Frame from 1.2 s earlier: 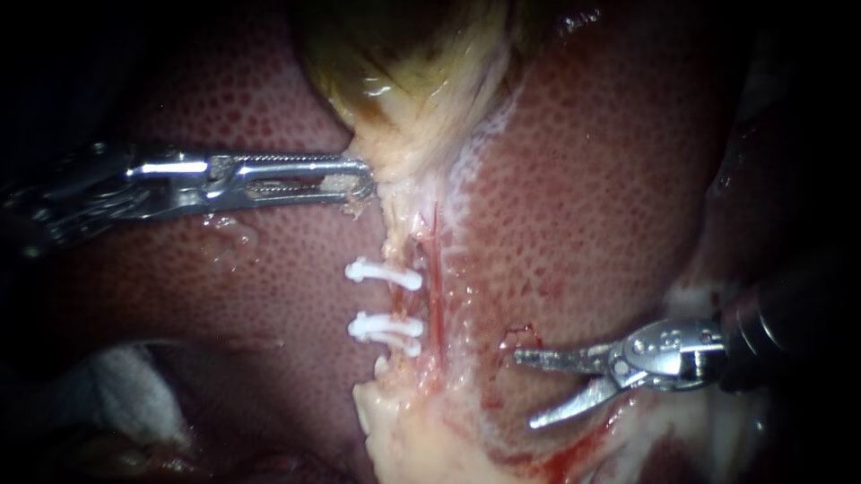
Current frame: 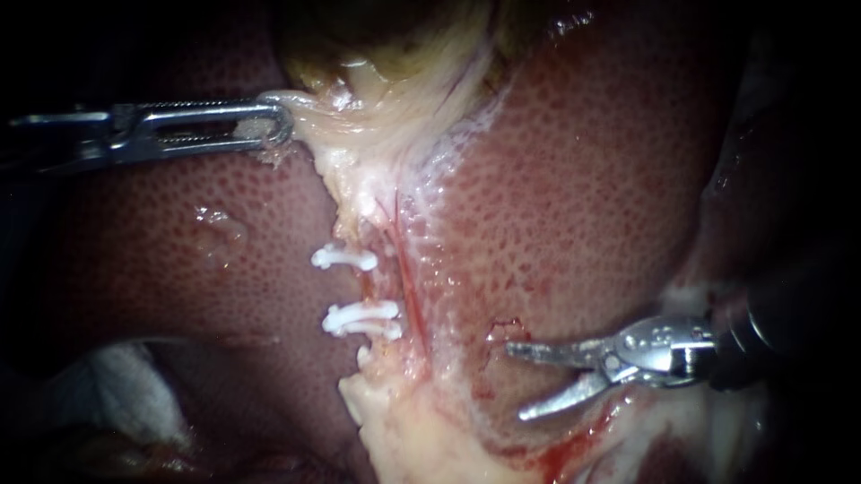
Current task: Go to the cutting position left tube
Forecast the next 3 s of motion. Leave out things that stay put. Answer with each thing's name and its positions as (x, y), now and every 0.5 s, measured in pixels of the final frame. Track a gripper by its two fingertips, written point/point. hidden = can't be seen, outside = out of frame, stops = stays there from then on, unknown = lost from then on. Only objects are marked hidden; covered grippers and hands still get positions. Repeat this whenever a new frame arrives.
right gripper: (507, 350)/(519, 415) (424, 288)/(421, 351) (384, 271)/(376, 326) (374, 274)/(362, 323) (368, 278)/(347, 323) (363, 283)/(332, 324) (359, 285)/(323, 324)

